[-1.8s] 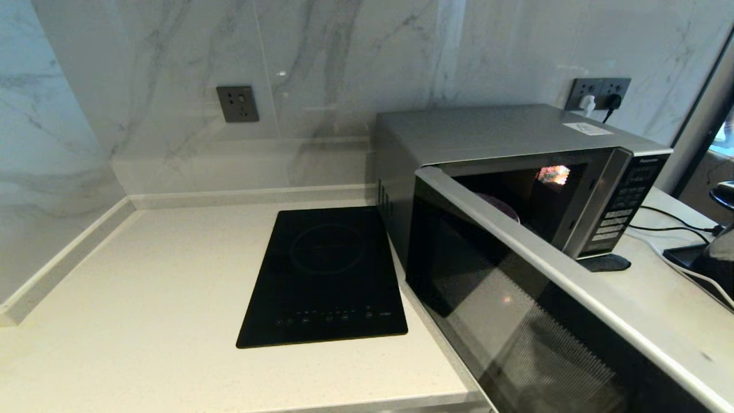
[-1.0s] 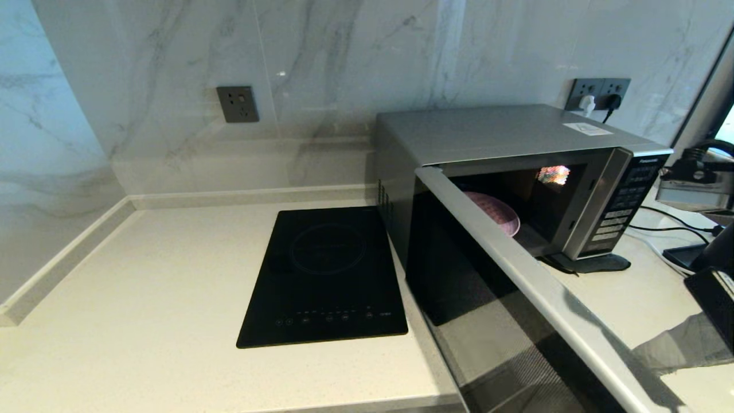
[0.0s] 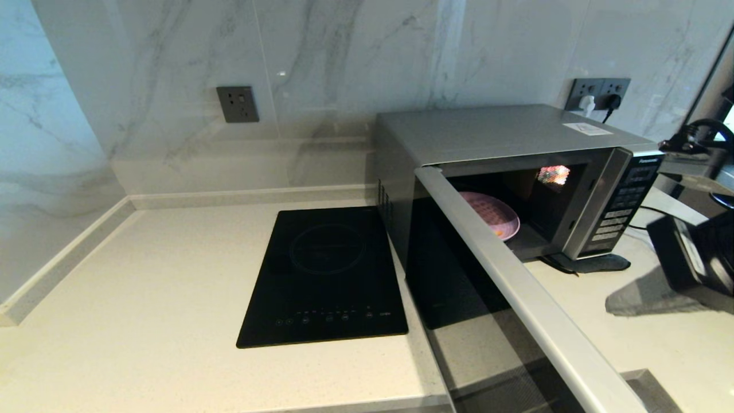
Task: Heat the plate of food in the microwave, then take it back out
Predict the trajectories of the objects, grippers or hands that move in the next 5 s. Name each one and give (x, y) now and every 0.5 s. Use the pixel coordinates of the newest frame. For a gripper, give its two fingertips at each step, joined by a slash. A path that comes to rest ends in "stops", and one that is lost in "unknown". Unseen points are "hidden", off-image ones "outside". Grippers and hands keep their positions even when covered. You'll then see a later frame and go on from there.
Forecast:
robot's right gripper: (615, 302)/(617, 303) (549, 227)/(578, 252) (530, 225)/(563, 259) (518, 216)/(548, 251) (515, 218)/(544, 253) (510, 219)/(538, 253) (506, 225)/(535, 258) (503, 230)/(532, 263) (504, 235)/(531, 266) (516, 243)/(523, 251) (522, 242)/(526, 246)

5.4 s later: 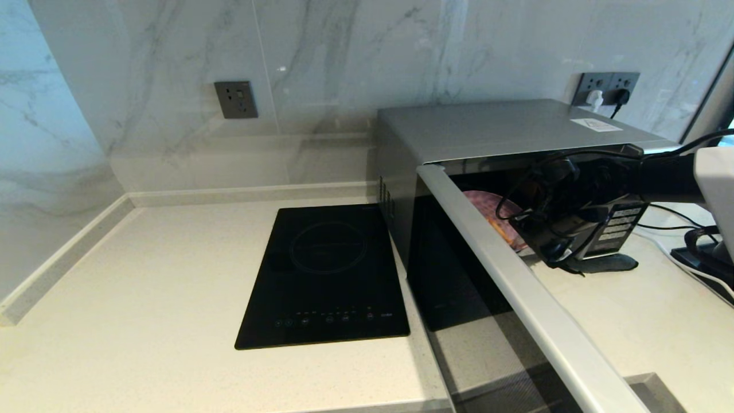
robot's right gripper: (526, 239)/(530, 243) (530, 230)/(534, 235) (529, 229)/(532, 233) (529, 233)/(533, 237) (529, 239)/(533, 243) (529, 241)/(533, 245) (530, 240)/(534, 244) (530, 240)/(535, 245) (525, 235)/(541, 253) (521, 228)/(547, 259) (530, 219)/(561, 255)

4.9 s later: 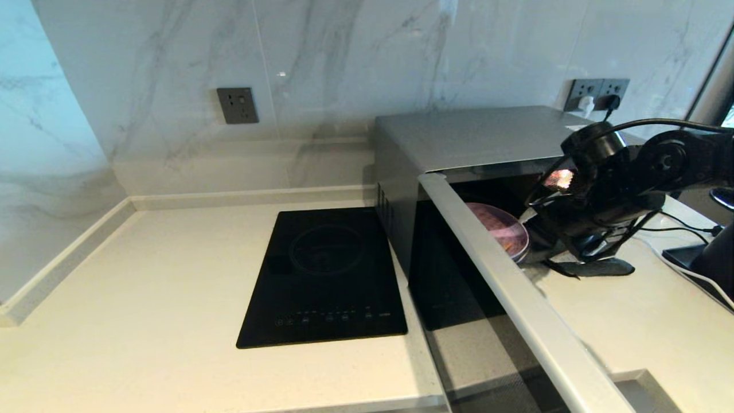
purple plate with fried food: (485, 234) (485, 234) (485, 234) (485, 234) (485, 234) (485, 234) (485, 234) (485, 233) (488, 229) (495, 232) (505, 238)
robot's right gripper: (529, 218)/(560, 254) (533, 225)/(567, 264) (555, 263)/(599, 307) (545, 254)/(579, 299) (530, 239)/(560, 281) (518, 239)/(545, 277) (513, 238)/(540, 274) (518, 246)/(529, 261) (525, 249)/(526, 250) (531, 249)/(532, 250) (543, 260)/(544, 261)

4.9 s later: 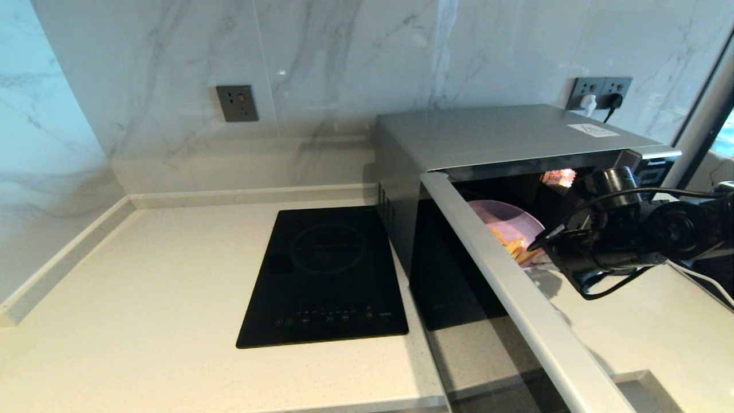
purple plate with fried food: (501, 235) (529, 259) (574, 284) (639, 307) (694, 316) (723, 331) (733, 344) (733, 349) stops
robot's right gripper: (541, 257)/(542, 258) (568, 285)/(570, 286) (631, 312)/(632, 314) (704, 346)/(706, 347) outside outside outside outside outside outside outside

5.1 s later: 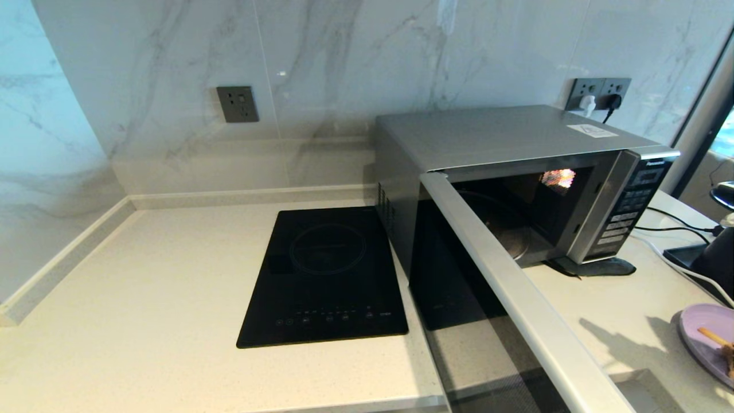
silver-framed glass microwave door: (495, 329) (495, 329) (495, 329) (495, 329) (495, 329) (495, 329) (495, 329) (507, 327) (536, 320) (556, 309) (547, 281)
robot's right gripper: (731, 224)/outside (694, 190)/(705, 245) (671, 192)/(674, 233) (661, 205)/(661, 207) (589, 195)/(590, 197) (539, 298)/(541, 300) (532, 363)/(534, 364) (545, 366)/(547, 367) (591, 354)/(594, 354) (632, 309)/(634, 310) (608, 255)/(610, 256)

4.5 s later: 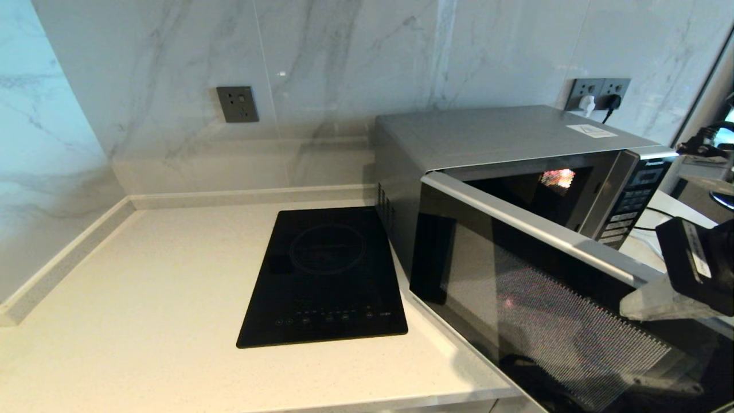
silver-framed glass microwave door: (557, 309) (546, 279) (534, 250) (523, 229) (514, 224) stops
robot's right gripper: (632, 305)/(635, 306) (606, 251)/(607, 252) (572, 206)/(573, 206) (560, 180)/(561, 180) (556, 173)/(558, 173) (559, 171)/(560, 171) (591, 158)/(592, 159) (723, 162)/(724, 163) outside stops

